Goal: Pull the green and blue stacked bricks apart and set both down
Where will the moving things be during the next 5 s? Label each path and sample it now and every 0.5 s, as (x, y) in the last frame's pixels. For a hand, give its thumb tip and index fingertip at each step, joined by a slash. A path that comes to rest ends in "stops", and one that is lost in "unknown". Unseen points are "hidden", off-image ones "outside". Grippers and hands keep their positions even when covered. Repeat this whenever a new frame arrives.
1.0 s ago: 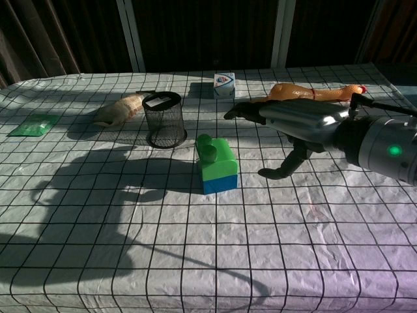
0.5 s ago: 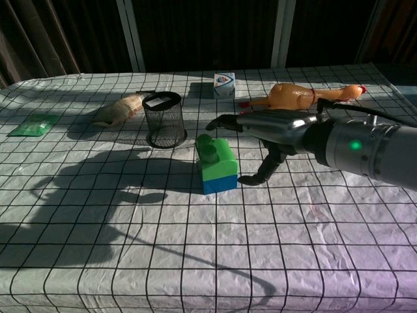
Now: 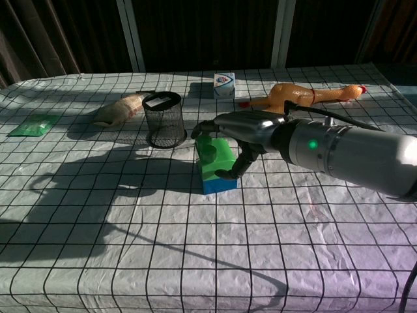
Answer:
green toy brick: (217, 158) (216, 152) (199, 98) (163, 69) (134, 83) (120, 83) (119, 79) (134, 67) (191, 54) (276, 145) (280, 162)
blue toy brick: (218, 174) (217, 168) (195, 124) (155, 98) (127, 112) (114, 112) (108, 110) (95, 107) (62, 114) (52, 175) (51, 178)
left robot hand: outside outside outside (76, 123)/(68, 96) (84, 125)/(98, 93) (94, 126)/(99, 98) (96, 120)/(94, 101) (83, 115)/(79, 100) (50, 127)/(46, 102) (42, 187)/(44, 151) (39, 192)/(48, 140)
right robot hand: (215, 173)/(192, 137) (213, 166)/(195, 136) (196, 110)/(184, 70) (160, 76)/(152, 38) (128, 90)/(123, 53) (116, 91)/(115, 50) (114, 87)/(115, 46) (127, 73)/(128, 33) (187, 61)/(182, 24) (276, 158)/(257, 129) (288, 171)/(260, 124)

